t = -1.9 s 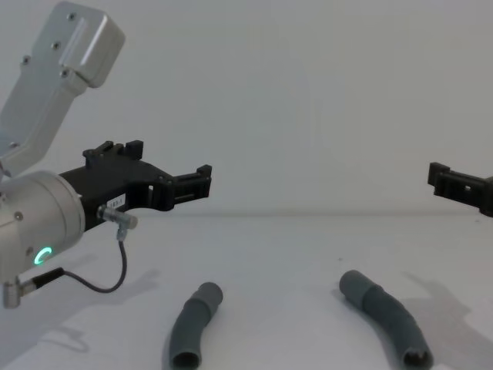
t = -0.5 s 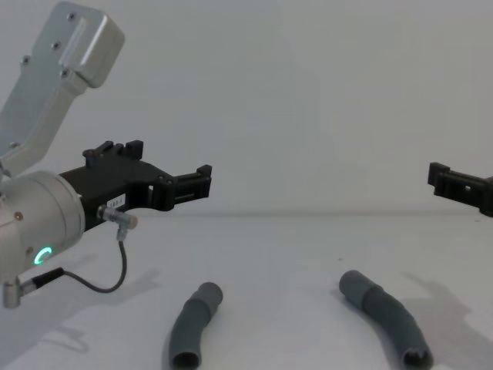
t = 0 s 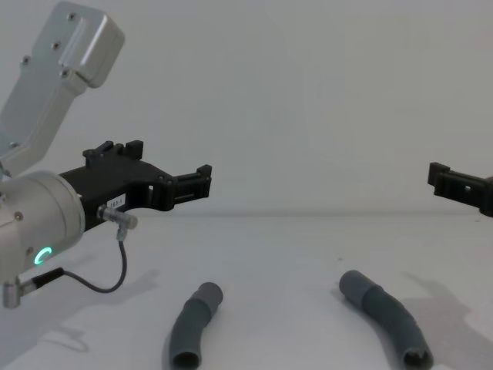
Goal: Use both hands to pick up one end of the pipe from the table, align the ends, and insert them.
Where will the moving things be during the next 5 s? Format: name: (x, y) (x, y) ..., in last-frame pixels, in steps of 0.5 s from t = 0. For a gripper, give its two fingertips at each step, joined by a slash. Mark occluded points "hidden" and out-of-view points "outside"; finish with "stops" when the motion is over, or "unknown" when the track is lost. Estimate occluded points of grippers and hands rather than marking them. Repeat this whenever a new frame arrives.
robot's left gripper: (142, 147)/(207, 173) (142, 147)/(207, 173) (142, 147)/(207, 173) (142, 147)/(207, 173) (142, 147)/(207, 173) (142, 147)/(207, 173) (142, 147)/(207, 173) (142, 147)/(207, 173) (138, 146)/(203, 171) (115, 151)/(183, 171) (89, 160)/(161, 173)

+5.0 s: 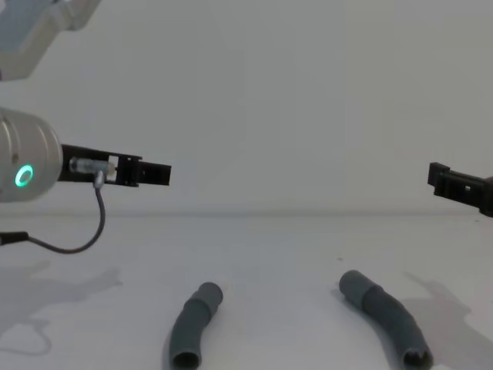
robot's left gripper: (89, 160)/(161, 173) (96, 167)/(166, 172) (115, 196)/(182, 197) (120, 236)/(188, 236) (118, 260)/(188, 261) (126, 276)/(196, 280) (137, 281)/(210, 288) (145, 273)/(218, 287) (146, 275)/(218, 294) (140, 271)/(211, 288) (144, 285)/(215, 304)

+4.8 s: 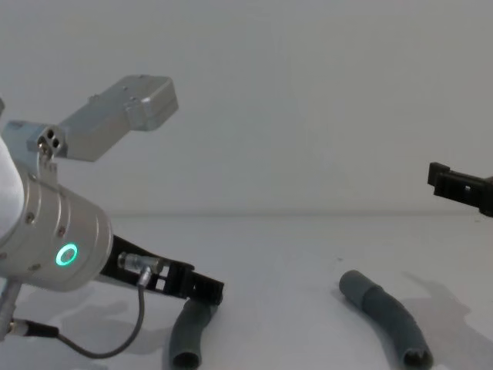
robot's left gripper: (140, 275)/(211, 293) (155, 306)/(226, 326) (165, 309)/(235, 332) (156, 288)/(224, 312) (163, 284)/(233, 302) (171, 309)/(243, 325) (171, 312)/(243, 327) (175, 313)/(237, 326) (178, 314)/(235, 326) (182, 315)/(232, 326) (186, 316)/(228, 325)

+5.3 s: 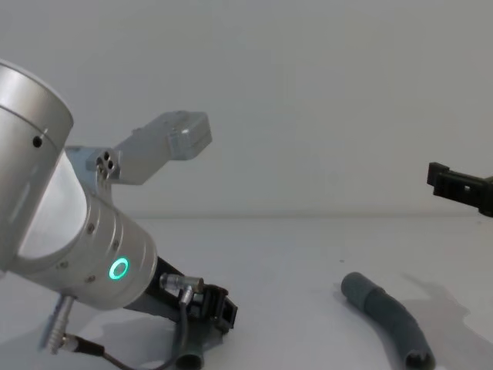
gray corrugated pipe with white connector: (196, 324) (200, 324) (201, 325) (201, 325) (201, 325) (201, 325) (201, 325) (201, 325) (201, 325) (208, 309) (227, 260)
robot's left gripper: (188, 317)/(226, 325) (192, 317)/(222, 324) (194, 318)/(219, 323) (194, 318)/(219, 323) (194, 318)/(219, 323) (194, 318)/(219, 323) (194, 318)/(219, 323) (194, 318)/(219, 323) (194, 318)/(219, 323) (196, 315)/(221, 320) (225, 254)/(247, 262)

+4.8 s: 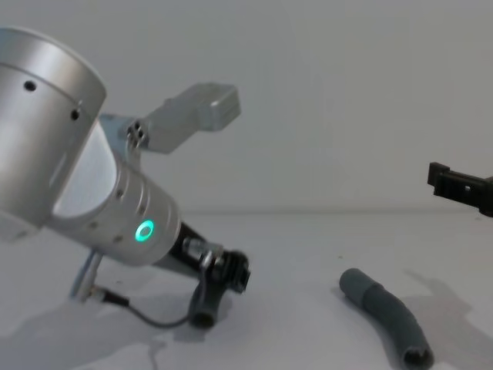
gray corrugated pipe with white connector: (218, 286) (241, 222) (249, 181) (256, 160) (262, 164) (257, 170) (251, 164) (249, 160) (253, 161) stops
robot's left gripper: (213, 281)/(236, 288) (242, 216)/(261, 226) (258, 170)/(272, 183) (265, 145)/(276, 162) (280, 153)/(286, 174) (280, 158)/(284, 181) (273, 148)/(274, 173) (281, 147)/(280, 173) (286, 148)/(285, 174) stops
robot's right gripper: (433, 169)/outside (433, 169)/outside (433, 169)/outside (433, 169)/outside (433, 169)/outside (433, 169)/outside (433, 169)/outside (433, 169)/outside (432, 172)/outside (412, 192)/(477, 177) (353, 203)/(413, 184)

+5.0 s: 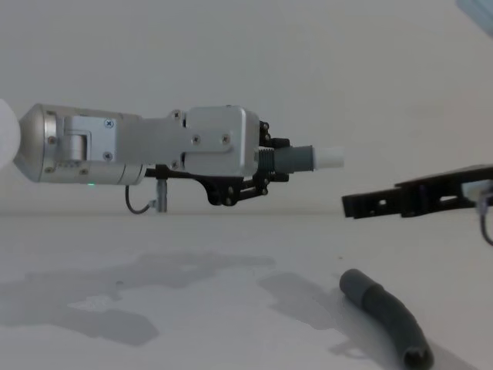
gray corrugated pipe: (391, 316) (391, 316) (391, 316) (391, 316) (391, 316) (391, 316) (391, 316) (391, 316) (402, 294) (413, 271) (424, 249)
robot's right gripper: (353, 203)/(413, 184) (331, 222)/(391, 201) (328, 248)/(387, 226) (331, 273)/(390, 251) (344, 292)/(403, 271) (347, 308)/(406, 288) (347, 310)/(403, 292) (360, 306)/(390, 297) (369, 303)/(384, 299) (376, 281)/(389, 274) (392, 242)/(402, 232)

